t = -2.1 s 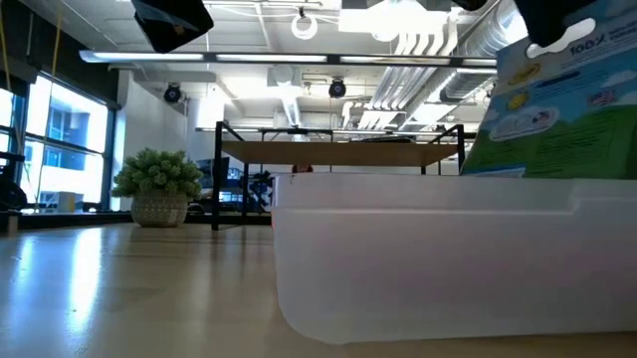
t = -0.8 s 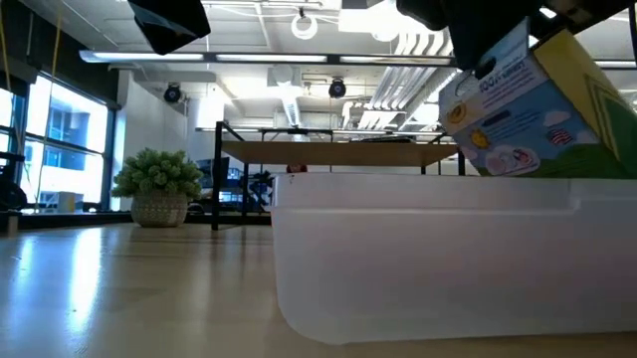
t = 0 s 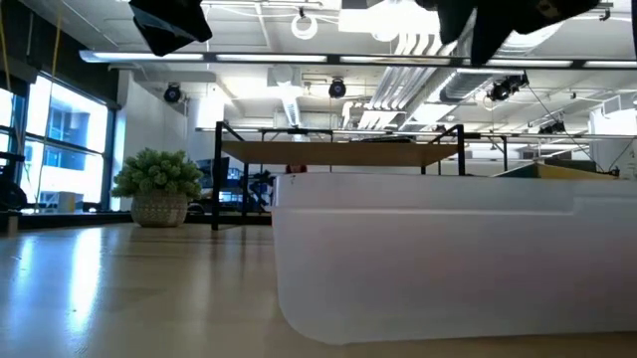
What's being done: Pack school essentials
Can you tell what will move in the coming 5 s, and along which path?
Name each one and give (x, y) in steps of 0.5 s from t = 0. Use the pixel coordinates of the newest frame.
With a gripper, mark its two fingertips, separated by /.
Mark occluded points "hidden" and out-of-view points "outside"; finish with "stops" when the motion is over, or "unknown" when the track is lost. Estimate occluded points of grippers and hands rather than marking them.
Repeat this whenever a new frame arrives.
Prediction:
crayon box: (555, 207) (555, 207) (555, 207) (555, 207) (555, 207) (555, 207) (555, 207) (555, 207) (532, 207) (523, 206) hidden
translucent pencil case with orange lid: (468, 255) (468, 255) (468, 255) (468, 255) (468, 255) (468, 255) (468, 255) (468, 255) (456, 245) (436, 240) (418, 177)
robot's left gripper: (221, 39)/(215, 12) (228, 62)/(226, 40) (227, 127)/(232, 111) (231, 172)/(241, 159) (264, 129)/(268, 108) (317, 82)/(319, 54) (307, 160)/(307, 143) (340, 189)/(346, 179) (348, 205)/(357, 198) (352, 205)/(363, 197) (351, 206)/(365, 197)
robot's right gripper: (457, 47)/(484, 66) (466, 21)/(483, 33) (504, 81)/(520, 90) (502, 167)/(516, 177) (470, 207)/(482, 216) (451, 212)/(461, 222) (437, 206)/(446, 216) (435, 220)/(445, 230) (439, 221)/(448, 233) (434, 188)/(441, 206) (417, 141)/(424, 161)

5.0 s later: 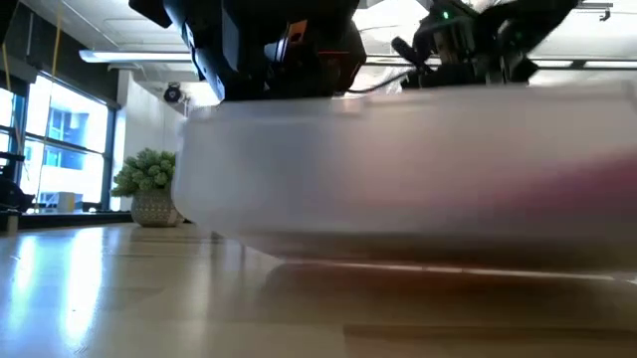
crayon box: hidden (513, 217) (498, 216) (488, 215) (478, 215) (478, 215) (478, 215) (478, 215) (490, 213) (517, 216) hidden
translucent pencil case with orange lid: (418, 177) (423, 204) (418, 202) (420, 197) (420, 194) (420, 194) (420, 194) (420, 194) (433, 192) (461, 189) (468, 206)
robot's left gripper: (351, 206)/(365, 197) (354, 202)/(369, 193) (355, 199)/(373, 189) (356, 198)/(374, 186) (361, 170)/(380, 153) (289, 95)/(301, 68) (201, 74)/(204, 45) (157, 190)/(158, 173) (224, 226)/(241, 215) (285, 204)/(311, 189) (304, 196)/(329, 179)
robot's right gripper: (417, 141)/(424, 161) (419, 87)/(426, 108) (424, 73)/(431, 97) (430, 53)/(437, 80) (434, 45)/(440, 74) (427, 32)/(434, 63) (427, 15)/(434, 48) (425, 15)/(432, 48) outside/(428, 32) outside/(431, 14) outside/(422, 9)

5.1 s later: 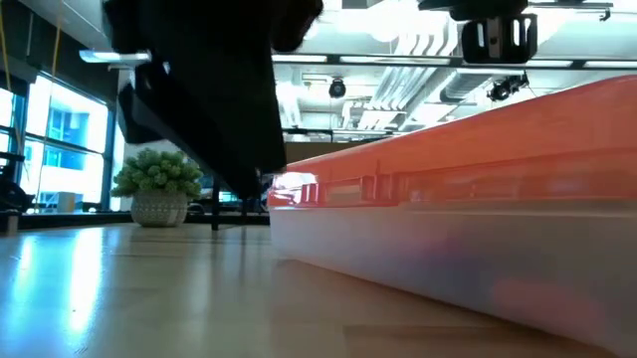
translucent pencil case with orange lid: (468, 211) (468, 211) (468, 211) (467, 211) (465, 212) (463, 214) (457, 214) (464, 213) (466, 213) (453, 214) (452, 214)
robot's left gripper: (290, 192)/(314, 174) (318, 63)/(331, 36) (362, 99)/(373, 81) (369, 114)/(379, 98) (358, 166)/(369, 155) (343, 171)/(358, 158) (342, 174)/(357, 161) (346, 152)/(361, 137) (344, 148)/(359, 134) (331, 166)/(344, 155) (331, 172)/(341, 164)
robot's right gripper: outside/(422, 4) outside/(513, 26) outside outside outside outside (574, 206)/(580, 208) (593, 144)/(598, 152) (511, 124)/(518, 140) (515, 167)/(522, 177) (520, 186)/(528, 194)

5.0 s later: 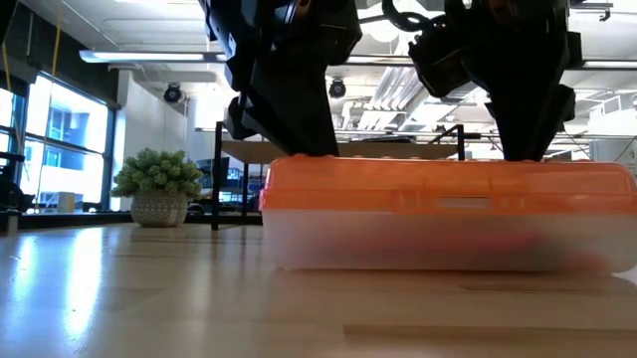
robot's left gripper: (331, 172)/(341, 164) (338, 161)/(346, 154) (330, 159)/(336, 153) (330, 162)/(337, 157) (320, 98)/(325, 90) outside (236, 8)/outside (188, 28)/(187, 19) (166, 57)/(164, 48) (154, 70)/(152, 66) (144, 86)/(144, 85)
robot's right gripper: (520, 186)/(528, 194) (504, 161)/(511, 170) (515, 142)/(522, 150) (517, 138)/(524, 146) (461, 23)/(463, 44) outside/(437, 11) (455, 32)/(452, 46) (469, 46)/(466, 60) (478, 68)/(474, 83) (490, 79)/(484, 94) (492, 100)/(487, 113)

